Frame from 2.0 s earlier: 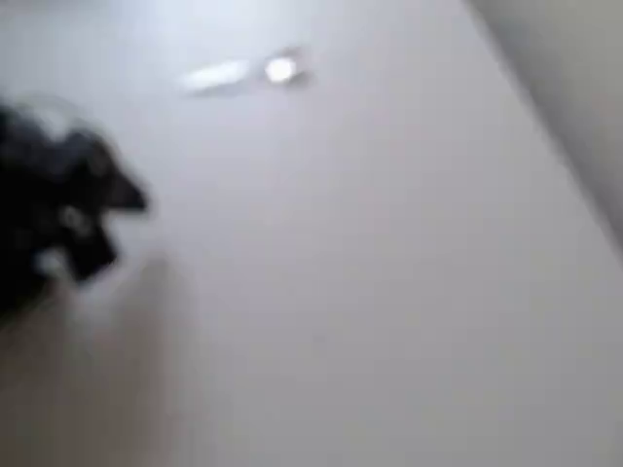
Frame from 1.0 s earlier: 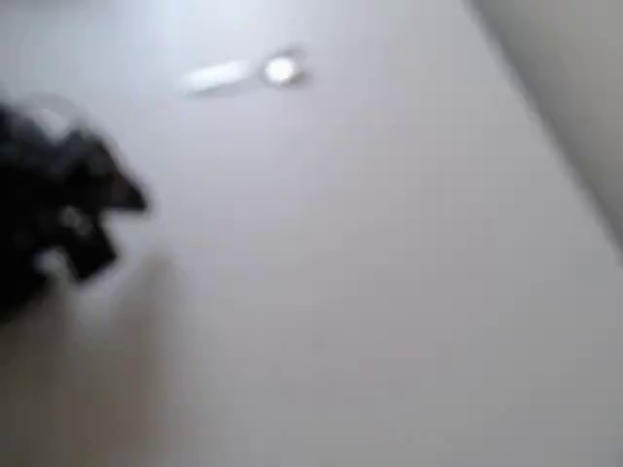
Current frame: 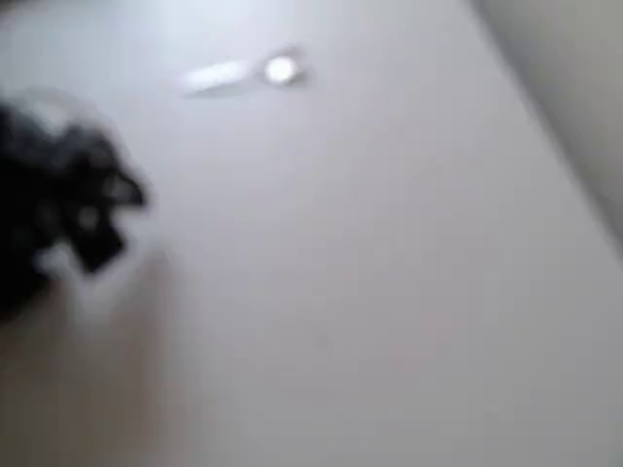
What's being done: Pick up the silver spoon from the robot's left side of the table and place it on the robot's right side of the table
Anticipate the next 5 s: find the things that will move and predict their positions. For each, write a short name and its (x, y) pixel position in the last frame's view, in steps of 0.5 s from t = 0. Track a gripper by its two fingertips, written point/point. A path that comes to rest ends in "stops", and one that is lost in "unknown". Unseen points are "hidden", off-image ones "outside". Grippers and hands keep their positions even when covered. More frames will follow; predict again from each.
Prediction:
silver spoon: (247, 73) (247, 73) (247, 73) (247, 73) (248, 77) (249, 85) (247, 89) (250, 81) (257, 64) (314, 149) (331, 207)
black robot gripper: (143, 205)/(145, 199) (148, 132)/(154, 118) (179, 74)/(192, 29) (228, 75)/(226, 37) (249, 82)/(243, 53) (252, 93)/(248, 73) (253, 97)/(251, 84) (257, 87)/(256, 77) (264, 69)/(263, 60) (323, 155)/(324, 146) (339, 216)/(342, 206)

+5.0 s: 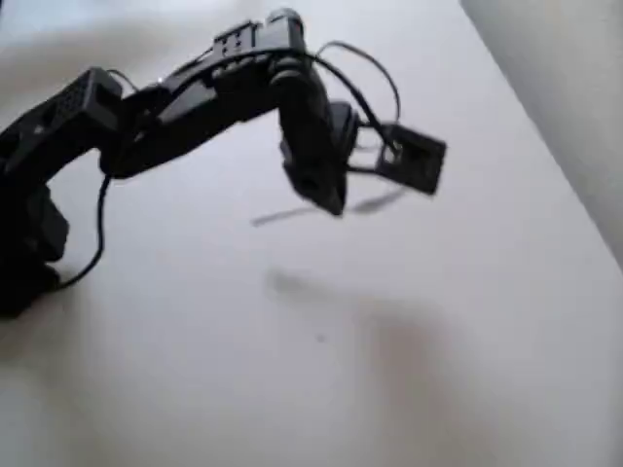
silver spoon: (331, 207) (316, 275) (303, 324) (296, 342) (299, 351) stops
black robot gripper: (339, 216)/(342, 206) (328, 283)/(331, 273) (317, 332)/(320, 322) (306, 352)/(311, 339) (300, 366)/(313, 335) (317, 346)/(337, 297) outside (136, 171)/(146, 120) (155, 239)/(157, 233) stops

